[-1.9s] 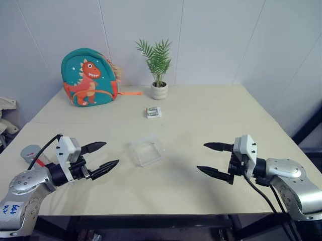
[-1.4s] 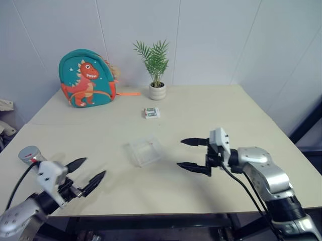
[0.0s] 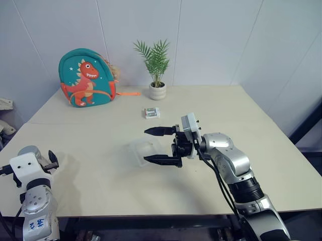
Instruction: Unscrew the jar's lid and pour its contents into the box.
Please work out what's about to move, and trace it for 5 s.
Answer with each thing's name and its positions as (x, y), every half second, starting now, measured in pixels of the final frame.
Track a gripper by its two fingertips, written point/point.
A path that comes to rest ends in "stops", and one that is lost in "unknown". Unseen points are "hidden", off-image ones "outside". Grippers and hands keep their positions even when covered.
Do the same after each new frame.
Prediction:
silver can-shaped jar: (35, 160) (35, 160) (44, 150) (93, 153) (143, 156) (155, 158) (157, 158) (158, 158) (160, 160) stops
gray lid with red mark: (29, 153) (29, 153) (39, 141) (90, 142) (141, 143) (155, 144) (156, 144) (158, 145) (160, 147) (159, 148) (157, 148)
left gripper: (12, 158)/(49, 150) (19, 157)/(45, 151) (29, 147)/(52, 141) (87, 146)/(101, 148) (145, 144)/(149, 156) (159, 145)/(162, 159) (160, 145)/(163, 159) (161, 145)/(165, 160) (164, 148)/(168, 163) stops
right gripper: (144, 132)/(143, 158) (144, 131)/(143, 157) (146, 131)/(145, 157) (151, 130)/(146, 154) (156, 129)/(146, 151) (154, 131)/(143, 150) (152, 133)/(142, 148) (152, 136)/(145, 150) (151, 139)/(150, 156) (153, 137)/(156, 159) (152, 134)/(153, 157)

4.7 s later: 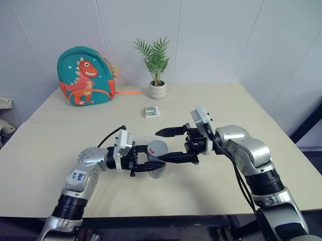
silver can-shaped jar: (157, 161) (157, 160) (158, 160) (158, 160) (157, 159) (157, 158) (157, 157) (158, 158) (158, 158) (158, 157) (157, 154)
gray lid with red mark: (157, 149) (157, 147) (158, 147) (158, 147) (157, 146) (157, 145) (156, 144) (158, 145) (158, 145) (158, 144) (157, 141)
left gripper: (162, 148)/(166, 164) (162, 147)/(166, 163) (163, 147)/(166, 162) (163, 147)/(167, 162) (163, 146)/(166, 161) (161, 144)/(165, 159) (161, 144)/(165, 158) (163, 145)/(167, 160) (163, 145)/(167, 160) (162, 144)/(166, 159) (161, 141)/(166, 155)
right gripper: (155, 134)/(157, 158) (150, 134)/(150, 157) (151, 133)/(149, 155) (177, 131)/(175, 149) (157, 132)/(154, 152) (150, 131)/(146, 151) (163, 130)/(160, 149) (173, 127)/(169, 144) (153, 131)/(149, 152) (149, 133)/(145, 154) (157, 129)/(155, 148)

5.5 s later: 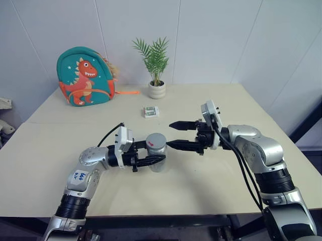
silver can-shaped jar: (157, 155) (157, 155) (157, 155) (157, 155) (157, 155) (154, 154) (149, 146) (142, 138) (120, 128) (112, 122) (129, 109)
gray lid with red mark: (156, 141) (156, 141) (157, 141) (157, 141) (161, 135) (183, 122) (212, 146) (209, 152) stops
left gripper: (161, 142)/(166, 156) (161, 142)/(167, 157) (161, 142)/(167, 157) (161, 142)/(167, 157) (161, 142)/(166, 157) (158, 141)/(163, 155) (152, 134)/(158, 146) (144, 127)/(150, 138) (120, 116)/(129, 126) (112, 112)/(124, 124) (131, 106)/(141, 108)
right gripper: (169, 125)/(166, 143) (168, 130)/(168, 149) (156, 130)/(154, 150) (148, 132)/(146, 151) (151, 129)/(149, 143) (175, 116)/(171, 125) (210, 137)/(200, 142) (206, 126)/(194, 137) (190, 127)/(189, 155) (194, 130)/(190, 154) (192, 130)/(186, 152)

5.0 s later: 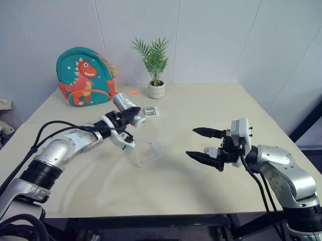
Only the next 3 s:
silver can-shaped jar: (129, 109) (135, 115) (107, 111) (76, 132) (75, 146) (72, 151) (72, 151)
left gripper: (131, 106)/(141, 108) (138, 113)/(147, 117) (106, 108)/(115, 104) (66, 126)/(84, 126) (63, 142)/(83, 140) (52, 149)/(84, 147) (50, 162)/(74, 167)
right gripper: (192, 130)/(186, 152) (189, 125)/(180, 146) (188, 125)/(179, 146) (180, 127)/(174, 150) (174, 128)/(170, 152) (171, 131)/(167, 154) (172, 131)/(168, 155)

